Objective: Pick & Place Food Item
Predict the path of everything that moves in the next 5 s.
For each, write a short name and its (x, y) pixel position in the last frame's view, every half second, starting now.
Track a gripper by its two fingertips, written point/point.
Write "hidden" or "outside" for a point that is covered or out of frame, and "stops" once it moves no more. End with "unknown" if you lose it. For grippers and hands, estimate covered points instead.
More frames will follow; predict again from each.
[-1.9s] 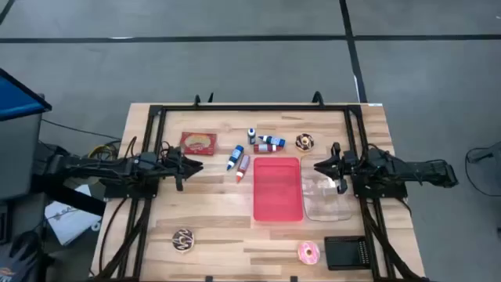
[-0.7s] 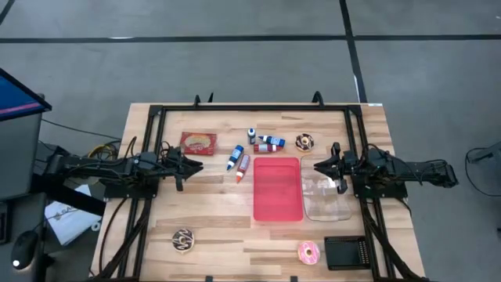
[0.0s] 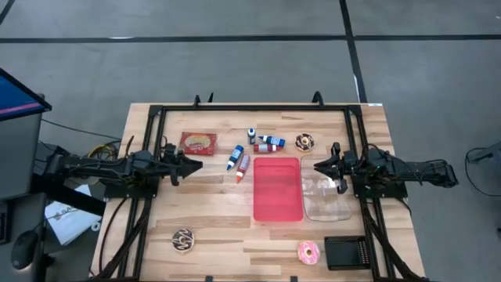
red snack packet: (198, 143) (198, 143) (198, 143) (198, 143) (198, 143) (198, 143) (198, 143) (200, 143) (207, 143) (216, 144) (234, 155)
robot's left gripper: (203, 163)/(203, 165) (204, 161)/(204, 162) (199, 134)/(198, 135) (196, 137)/(201, 141) (182, 149)/(186, 146) (179, 151)/(182, 147) (185, 155)/(187, 151) (187, 154)/(191, 148) (189, 153)/(189, 152) (203, 142)/(203, 142) (214, 161)/(214, 161)
robot's right gripper: (314, 168)/(314, 166) (314, 168)/(314, 166) (328, 154)/(327, 152) (355, 132)/(353, 130) (352, 130)/(351, 128) (346, 134)/(345, 132) stops

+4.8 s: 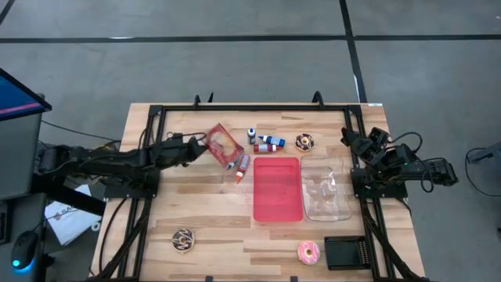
red snack packet: (224, 146) (250, 169) (273, 188) (276, 189) (270, 188) stops
robot's left gripper: (209, 148)/(209, 148) (228, 168)/(228, 168) (261, 177)/(261, 177) (263, 180)/(263, 180) (262, 176)/(266, 176) (245, 147)/(248, 152) (213, 179)/(215, 187) (192, 227)/(191, 236) (191, 227)/(190, 238) (182, 224)/(178, 236) (186, 222)/(181, 238)
robot's right gripper: (347, 132)/(343, 129) (347, 132)/(343, 129) (347, 133)/(342, 130) (346, 136)/(341, 133) (346, 136)/(341, 133) (347, 135)/(342, 133) (360, 131)/(354, 127) (363, 128)/(356, 125) (360, 129)/(354, 126) (357, 127)/(351, 123) (347, 126)/(341, 121)

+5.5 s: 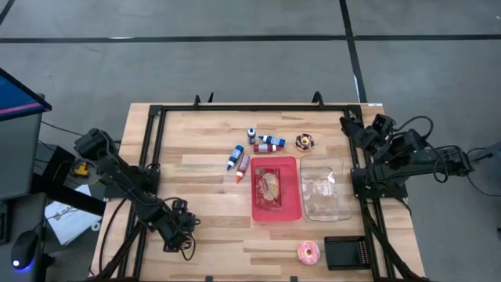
chocolate donut with white stripes: (183, 240) (192, 234) (201, 228) (218, 190) (239, 142) (254, 135) (257, 134) stops
robot's left gripper: (187, 223)/(185, 238) (184, 230)/(182, 241) (196, 223)/(196, 227) (221, 187)/(222, 189) (233, 134)/(235, 135) (251, 131)/(253, 132) stops
robot's right gripper: (347, 124)/(340, 119) (347, 124)/(341, 119) (346, 127)/(338, 122) (324, 137)/(320, 129) (295, 139)/(297, 131) (275, 138)/(278, 130) (267, 140)/(271, 131) (267, 138)/(270, 130) (266, 139)/(269, 132) stops

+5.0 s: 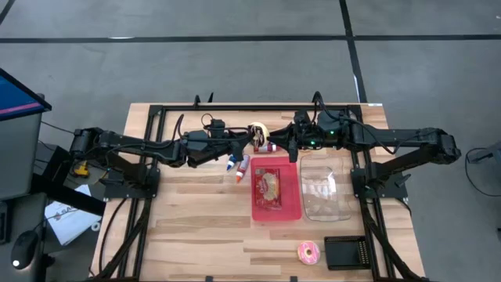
chocolate donut with white stripes: (258, 135) (258, 135) (258, 136) (256, 137) (265, 153) (294, 192) (324, 232) (338, 253) (345, 253) (349, 248) (339, 253)
robot's left gripper: (253, 132)/(255, 133) (253, 132)/(255, 134) (253, 132)/(255, 134) (245, 132)/(250, 137) (215, 122)/(222, 127) (209, 139)/(215, 144) (216, 149)/(220, 153) (229, 162)/(233, 166) (229, 171)/(232, 175) stops
robot's right gripper: (267, 138)/(268, 135) (267, 137)/(268, 135) (267, 138)/(267, 138) (267, 139)/(268, 139) (271, 152)/(271, 152) (300, 199)/(300, 199) (329, 231)/(329, 231) (343, 255)/(343, 255) (352, 249)/(352, 249) (353, 242)/(353, 242) (342, 253)/(342, 253)

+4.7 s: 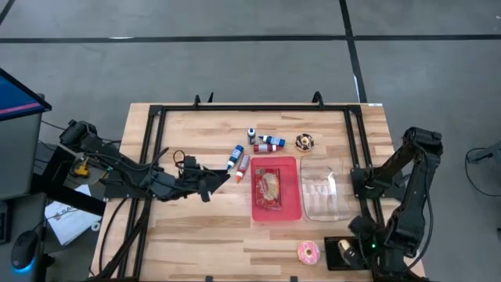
chocolate donut with white stripes: (347, 252) (334, 253) (336, 255) (337, 255) (339, 252) (340, 252) (341, 252) (342, 252) hidden hidden hidden
robot's right gripper: (351, 250)/(351, 250) (340, 252)/(340, 252) (341, 255)/(341, 255) (339, 258)/(339, 257) (349, 251)/(351, 249) (349, 251)/(350, 249) (342, 252)/(344, 250) (330, 257)/(332, 255) (338, 259)/(339, 257) (345, 252)/(346, 252) (340, 252)/(340, 252)

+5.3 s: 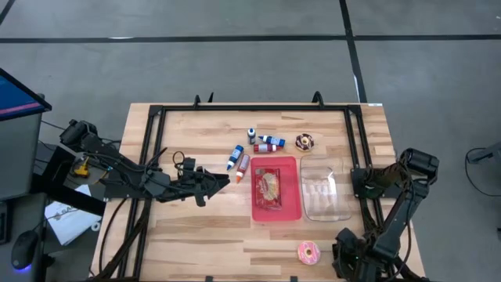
robot's left gripper: (229, 176)/(230, 180) (229, 176)/(230, 180) (230, 181)/(230, 186) (224, 201)/(220, 211) (210, 201)/(205, 211) (208, 203)/(203, 213) (208, 201)/(203, 212) (211, 195)/(206, 205) (212, 190)/(208, 200) stops
robot's right gripper: (350, 257)/(350, 257) (344, 255)/(344, 255) (310, 247)/(312, 244) (297, 249)/(300, 243) (291, 267)/(296, 263) (284, 276)/(291, 272) (296, 267)/(309, 260) (297, 263)/(309, 255) (299, 259)/(308, 253) (301, 260)/(309, 254) (305, 254)/(311, 250)

